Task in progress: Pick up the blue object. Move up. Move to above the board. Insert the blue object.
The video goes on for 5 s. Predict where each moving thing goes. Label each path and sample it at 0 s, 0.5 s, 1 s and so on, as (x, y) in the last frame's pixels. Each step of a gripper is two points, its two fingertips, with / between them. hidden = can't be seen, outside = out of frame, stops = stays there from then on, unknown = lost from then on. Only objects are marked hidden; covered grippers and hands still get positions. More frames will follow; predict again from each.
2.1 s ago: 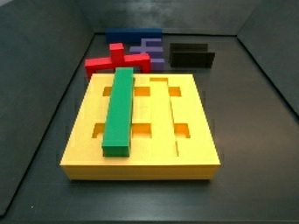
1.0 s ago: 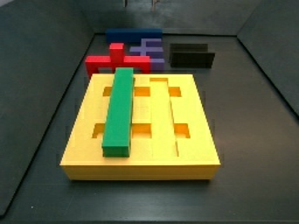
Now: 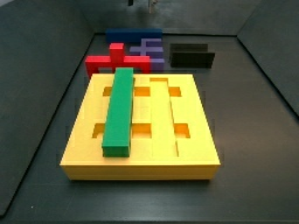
robot gripper: (130, 6)/(150, 13) (135, 5)/(150, 13) (139, 6)/(149, 15) (141, 10)/(146, 20) (139, 17)/(141, 27) (135, 21)/(136, 31) (132, 27)/(132, 36) (131, 31)/(131, 40) (131, 33)/(131, 40) (131, 33)/(130, 38) (131, 33)/(130, 37)

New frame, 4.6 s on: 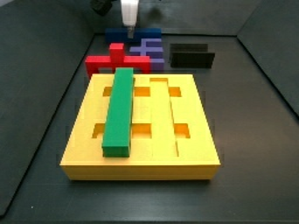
long blue block: (133, 35) (133, 34) (132, 27) (132, 19) hidden hidden hidden hidden hidden hidden hidden
robot gripper: (131, 34)/(130, 38) (131, 32)/(130, 36) (130, 26)/(130, 30) (130, 17)/(130, 21) outside outside outside outside outside outside outside

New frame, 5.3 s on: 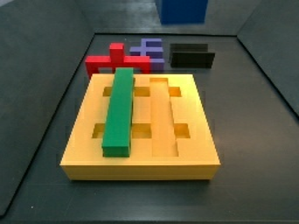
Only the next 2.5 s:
long blue block: (180, 2) (180, 37) (184, 80) (174, 97) (168, 106) (165, 110)
robot gripper: outside (156, 35)/(191, 33) (164, 77)/(196, 75) (158, 94)/(186, 92) (153, 103)/(180, 102) (151, 108)/(177, 106)

